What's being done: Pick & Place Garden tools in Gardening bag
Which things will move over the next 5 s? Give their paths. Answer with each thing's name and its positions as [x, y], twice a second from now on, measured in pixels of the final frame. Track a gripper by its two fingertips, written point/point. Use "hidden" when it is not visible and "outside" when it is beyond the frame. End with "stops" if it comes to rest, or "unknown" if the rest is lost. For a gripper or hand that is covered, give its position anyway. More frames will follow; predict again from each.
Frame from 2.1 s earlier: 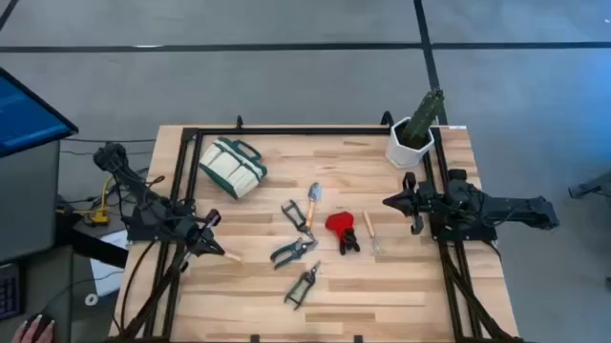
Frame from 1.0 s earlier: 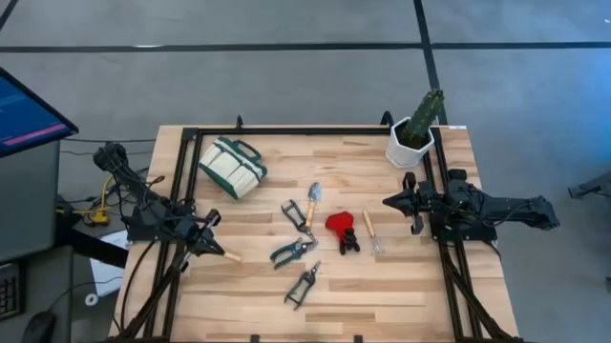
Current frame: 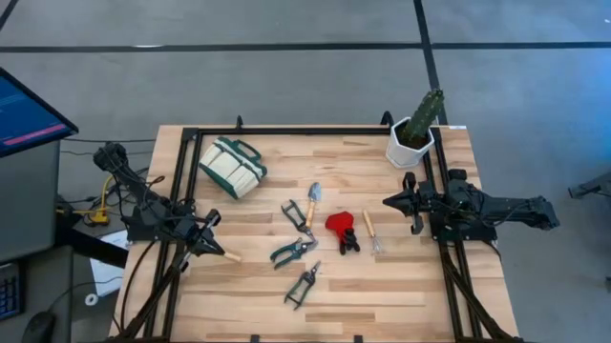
robot's left gripper: [224, 253]/[224, 254] [224, 253]/[224, 254] [224, 253]/[223, 253] [222, 251]/[221, 251] [221, 250]/[221, 251] [221, 250]/[221, 251] [211, 235]/[211, 235] [208, 205]/[208, 205] [218, 196]/[218, 196] [230, 193]/[230, 193] [250, 180]/[250, 180]
robot's right gripper: [383, 200]/[383, 200] [383, 200]/[383, 200] [383, 200]/[383, 200] [383, 200]/[383, 200] [383, 200]/[383, 200] [383, 200]/[383, 200] [385, 197]/[385, 197] [399, 186]/[399, 186] [399, 184]/[399, 184] [399, 180]/[399, 180] [399, 176]/[399, 176]

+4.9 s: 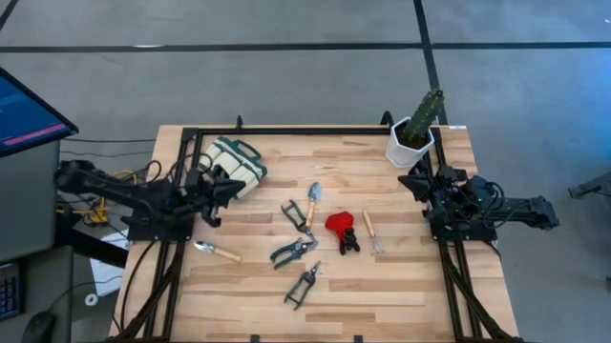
robot's left gripper: [246, 182]/[246, 183] [261, 160]/[261, 160] [254, 145]/[254, 145] [253, 154]/[253, 155] [261, 168]/[261, 168] [252, 165]/[252, 165] [230, 156]/[230, 156] [220, 156]/[220, 156] [234, 165]/[234, 165] [206, 164]/[206, 164] [201, 167]/[201, 167]
robot's right gripper: [399, 176]/[399, 176] [400, 174]/[400, 174] [392, 176]/[392, 176] [385, 178]/[385, 178] [385, 179]/[385, 179] [370, 178]/[370, 178] [333, 185]/[333, 185] [286, 183]/[286, 183] [279, 183]/[279, 183] [283, 185]/[283, 185] [284, 190]/[284, 190]

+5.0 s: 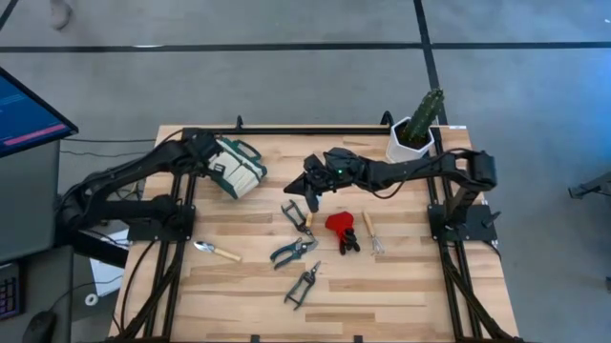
green and cream gardening bag: [233, 168] [264, 164] [273, 164] [274, 164] [274, 164] [274, 164] [274, 164] [274, 164] [274, 164] [272, 164] [268, 165]
robot's left gripper: [201, 167]/[201, 167] [239, 170]/[239, 170] [247, 178]/[247, 178] [245, 181]/[245, 181] [247, 189]/[247, 189] [247, 183]/[247, 183] [253, 166]/[253, 166] [251, 158]/[251, 158] [259, 151]/[259, 151] [286, 164]/[286, 164] [279, 183]/[279, 183]
robot's right gripper: [284, 190]/[284, 190] [288, 193]/[288, 193] [293, 181]/[293, 181] [299, 173]/[300, 168] [302, 173]/[302, 167] [305, 151]/[305, 147] [307, 155]/[306, 152] [307, 156]/[308, 152] [301, 165]/[302, 160] [305, 150]/[305, 148] [305, 149]/[305, 147]

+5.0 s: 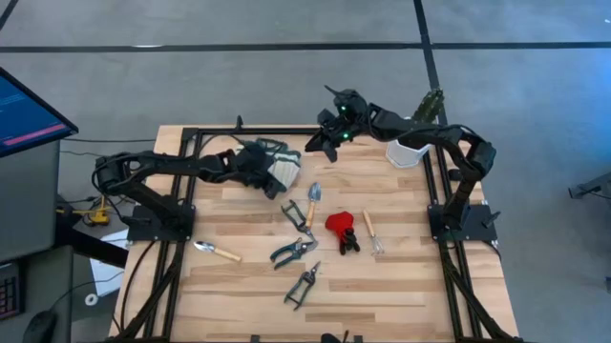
green and cream gardening bag: [268, 165] [263, 170] [279, 167] stops
robot's left gripper: [279, 183]/[279, 183] [273, 199]/[273, 199] [257, 199]/[257, 199] [250, 185]/[250, 185] [262, 173]/[262, 173] [255, 183]/[255, 184] [251, 184]/[251, 184] [251, 184]/[251, 184] [251, 184]/[252, 184] [251, 190]/[251, 190] [252, 180]/[252, 180]
robot's right gripper: [305, 149]/[305, 147] [304, 151]/[305, 148] [304, 151]/[305, 148] [309, 159]/[309, 156] [310, 170]/[310, 169] [298, 176]/[298, 176] [304, 178]/[306, 176] [297, 187]/[302, 184] [290, 184]/[293, 182] stops

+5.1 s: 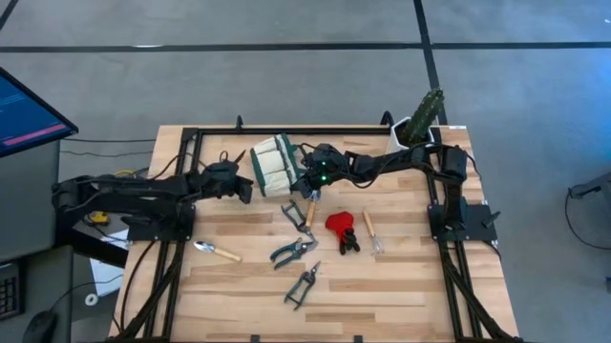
green and cream gardening bag: [277, 165] [280, 165] [284, 166] [298, 161] [315, 154] [328, 148] [319, 146] [307, 149] [305, 150] [300, 152] [300, 153]
robot's left gripper: [253, 181]/[253, 181] [266, 184]/[266, 184] [271, 183]/[271, 183] [272, 185]/[272, 185] [272, 186]/[272, 186] [269, 173]/[269, 173] stops
robot's right gripper: [290, 188]/[292, 186] [289, 187]/[291, 185] [289, 186]/[291, 185] [295, 184]/[295, 184] [310, 161]/[310, 161] [324, 159]/[324, 159] [309, 168]/[309, 168] [301, 171]/[301, 171] [299, 176]/[299, 172] [289, 178]/[289, 168] [286, 166]/[287, 158]

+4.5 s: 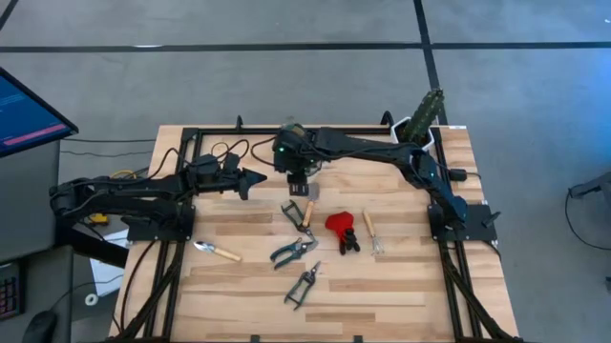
robot's right gripper: [289, 178]/[289, 168] [286, 166]/[287, 158] [298, 160]/[298, 160] [307, 149]/[307, 149] [304, 146]/[304, 146] [289, 142]/[289, 142] [282, 142]/[282, 142] [279, 145]/[279, 145] [283, 158]/[283, 158] [286, 131]/[286, 131] [286, 134]/[286, 134]

